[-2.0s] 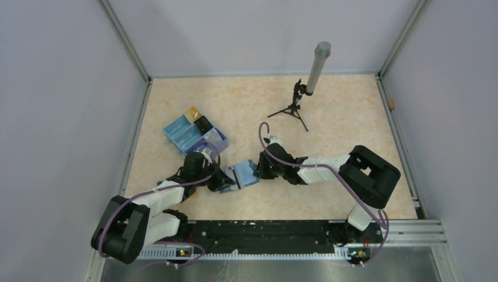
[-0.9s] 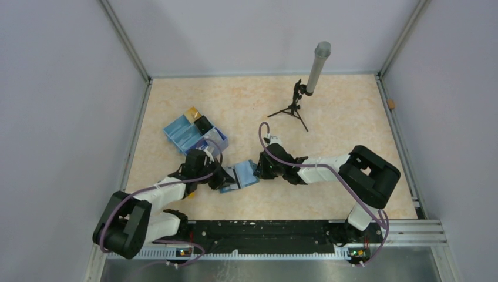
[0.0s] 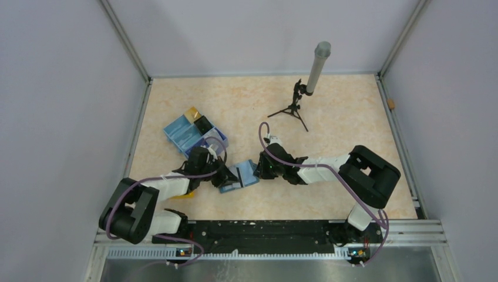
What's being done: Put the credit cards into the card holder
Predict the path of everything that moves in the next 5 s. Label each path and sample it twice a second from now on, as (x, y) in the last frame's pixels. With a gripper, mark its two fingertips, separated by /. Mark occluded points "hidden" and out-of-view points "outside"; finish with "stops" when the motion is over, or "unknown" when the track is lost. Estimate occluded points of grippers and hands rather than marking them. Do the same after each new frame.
blue card holder: (238, 177) (238, 177) (241, 177) (244, 177) (249, 178) (254, 181) stops
silver card with black stripe: (233, 178) (233, 178) (234, 179) (235, 180) (239, 182) (247, 184) (247, 184) (248, 183) stops
robot's left gripper: (239, 180)/(239, 180) (240, 179)/(240, 179) (239, 180)/(239, 180) (236, 183)/(236, 183) (247, 187)/(247, 187) (253, 186)/(253, 186) (253, 187)/(253, 187) (254, 186)/(254, 186) (254, 183)/(254, 183) (257, 181)/(257, 181) (251, 180)/(258, 176)
robot's right gripper: (255, 174)/(256, 174) (255, 174)/(256, 174) (255, 174)/(256, 174) (257, 174)/(257, 174) (271, 179)/(271, 179) stops

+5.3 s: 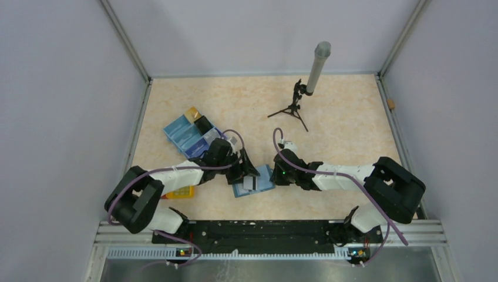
robot's left gripper: (246, 180)/(258, 174) (242, 179)/(255, 174) (246, 182)/(258, 178) (248, 183)/(260, 179) (238, 182)/(254, 181) (237, 181)/(251, 180) (242, 182)/(253, 180) (245, 182)/(251, 181) (245, 183)/(248, 183) stops
robot's right gripper: (272, 179)/(272, 179) (272, 179)/(272, 179) (272, 179)/(272, 179) (272, 179)/(272, 179) (272, 179)/(279, 179) (266, 185)/(274, 185) (255, 196)/(259, 196) (251, 200)/(255, 200) (251, 194)/(253, 194) stops

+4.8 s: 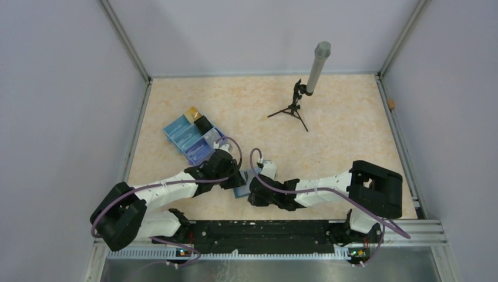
robot's left gripper: (241, 183)/(245, 183) (241, 184)/(244, 183) (242, 183)/(245, 182) (241, 183)/(246, 182) (243, 180)/(249, 179) (245, 185)/(251, 183) (244, 184)/(252, 182) (239, 176)/(253, 182) (241, 176)/(254, 188) (240, 174)/(254, 186) (238, 173)/(253, 183)
robot's right gripper: (249, 199)/(251, 199) (252, 193)/(254, 193) (259, 190)/(262, 190) (265, 180)/(276, 180) (268, 179)/(277, 179) (269, 181)/(272, 181) stops

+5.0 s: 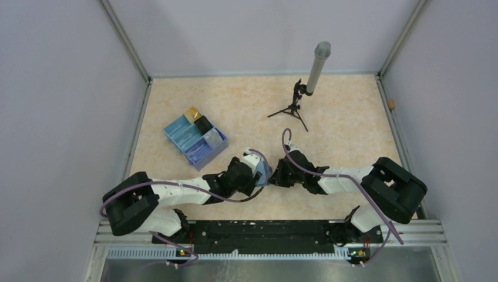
robot's left gripper: (239, 173)/(253, 183) (241, 173)/(256, 180) (238, 180)/(254, 183) (242, 182)/(256, 184) (245, 182)/(259, 184) (237, 178)/(252, 179) (240, 182)/(255, 182) (238, 178)/(253, 178) (237, 181)/(253, 181) (241, 181)/(256, 181) (243, 182)/(258, 181)

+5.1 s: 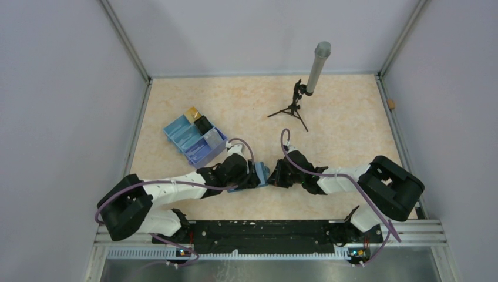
blue card holder: (247, 177) (247, 177) (247, 176) (248, 176) (251, 177) (255, 176) (254, 176) (255, 174) (256, 172) stops
robot's left gripper: (245, 182)/(259, 181) (247, 181)/(261, 180) (247, 177)/(262, 177) (249, 173)/(264, 174) (245, 169)/(262, 170) (232, 180)/(247, 178) (235, 179)/(246, 177) (236, 177)/(245, 176) stops
robot's right gripper: (267, 182)/(267, 182) (267, 182)/(267, 182) (267, 182)/(267, 182) (267, 182)/(267, 182) (273, 182)/(273, 182) (273, 179)/(279, 178) (268, 182)/(274, 181) (270, 179)/(274, 178) (270, 178)/(273, 178) (267, 174)/(269, 174) (262, 171)/(264, 170)

